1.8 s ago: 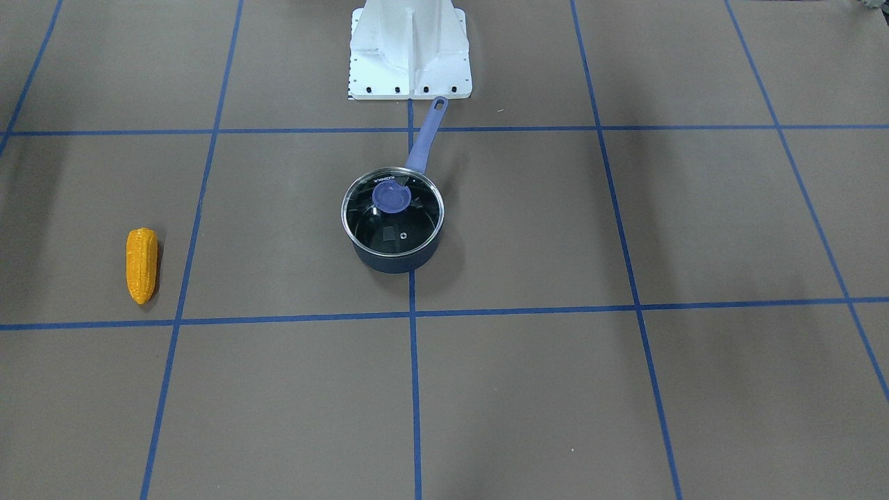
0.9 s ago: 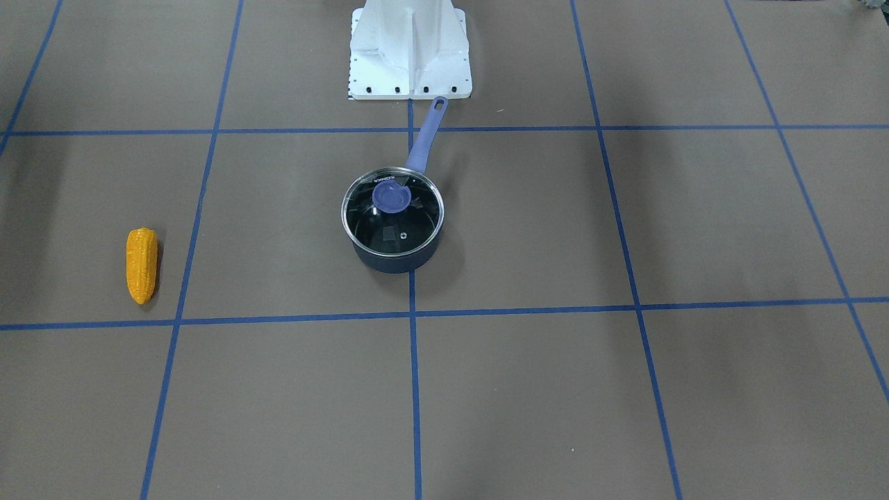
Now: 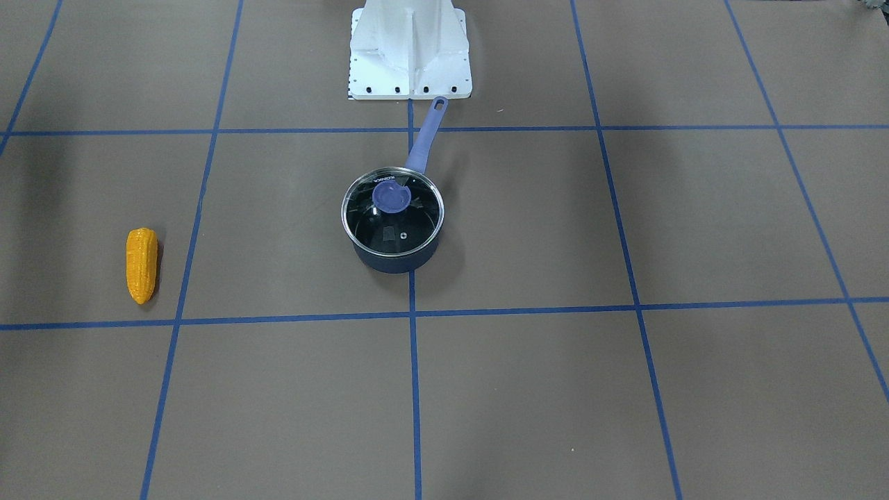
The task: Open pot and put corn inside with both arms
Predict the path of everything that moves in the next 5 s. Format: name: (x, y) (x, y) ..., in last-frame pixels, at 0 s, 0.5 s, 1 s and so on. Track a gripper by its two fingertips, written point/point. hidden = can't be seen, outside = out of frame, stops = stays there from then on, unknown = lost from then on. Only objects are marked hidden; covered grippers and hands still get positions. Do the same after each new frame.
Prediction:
robot's left gripper: outside outside outside/(888, 179) (835, 223)/(777, 207) (695, 241)/(638, 228) (562, 226)/(508, 209) (459, 208)/(404, 193) (418, 205)/(364, 199) (410, 195)/(357, 191) (412, 198)/(360, 194) (412, 200)/(364, 197)

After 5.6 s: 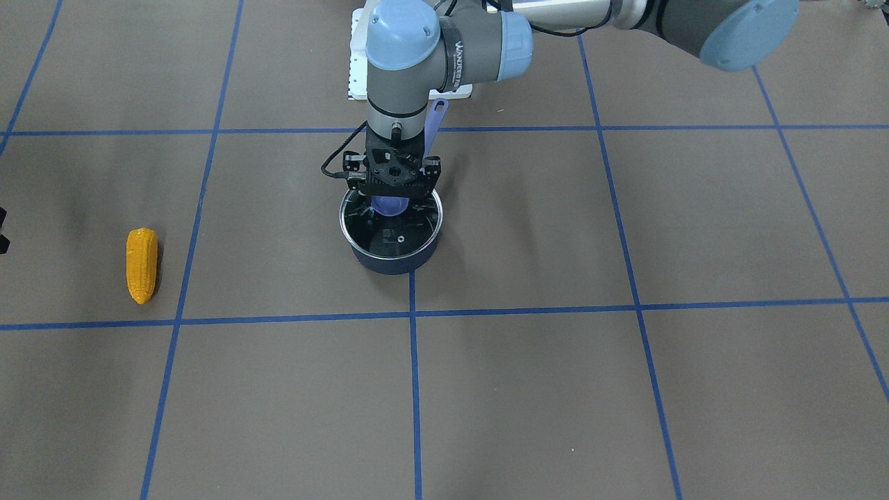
glass lid with blue knob: (392, 215) (462, 208) (532, 201) (599, 200) (658, 214) (710, 227) (712, 228) (709, 234) stops
robot's left gripper: (407, 203)/(371, 201) (423, 167)/(385, 164) (516, 163)/(478, 154) (638, 194)/(599, 181) (718, 219)/(683, 203) (729, 223)/(697, 207) (730, 224)/(699, 209) (729, 230)/(698, 215) (738, 235)/(694, 213) (767, 237)/(719, 214) outside/(834, 204)
robot's right gripper: outside outside outside outside (2, 252)/outside (3, 253)/outside (4, 255)/outside (7, 257)/outside (9, 258)/outside (11, 258)/outside (39, 257)/outside

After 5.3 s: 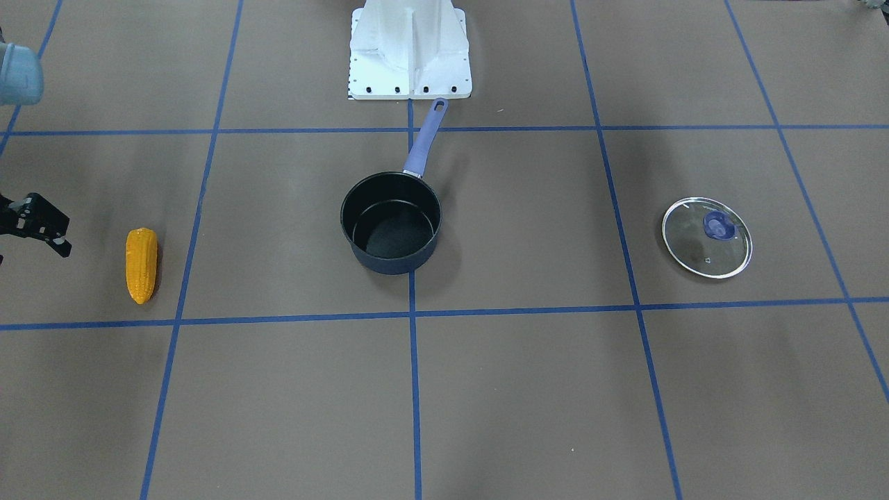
yellow corn cob: (142, 265) (142, 265) (142, 265) (142, 265) (174, 264) (205, 263) (250, 254) (304, 238) (359, 223) (388, 221) (402, 227)
robot's right gripper: (59, 255)/outside (120, 256)/(60, 263) (171, 265)/(119, 273) (164, 272)/(113, 279) (155, 279)/(131, 283) (200, 273)/(178, 278) (272, 253)/(248, 255) (369, 233)/(346, 231) (395, 228)/(374, 225) (395, 230)/(374, 228) (407, 228)/(362, 223)

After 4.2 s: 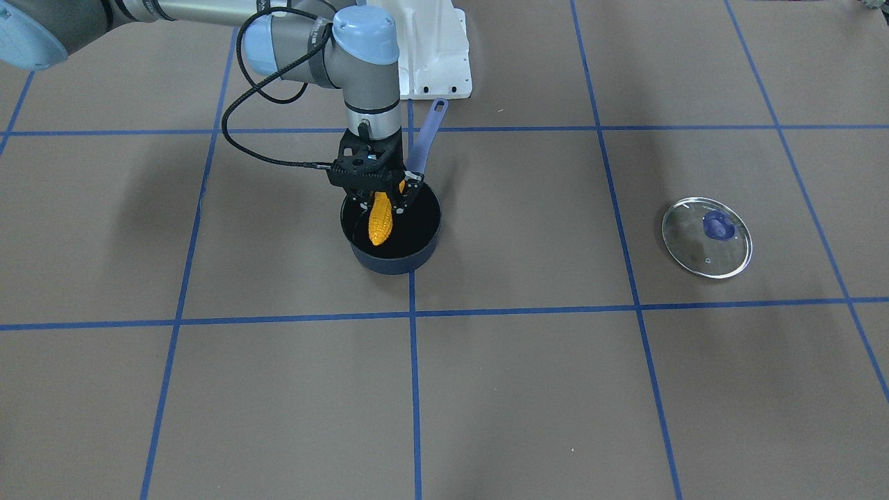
yellow corn cob: (381, 217) (394, 223) (405, 229) (397, 229) (390, 228) stops
robot's right gripper: (395, 229)/(374, 226) (399, 231)/(369, 226) (404, 233)/(352, 226) (314, 275)/(253, 272) (66, 305)/outside outside outside outside outside stops

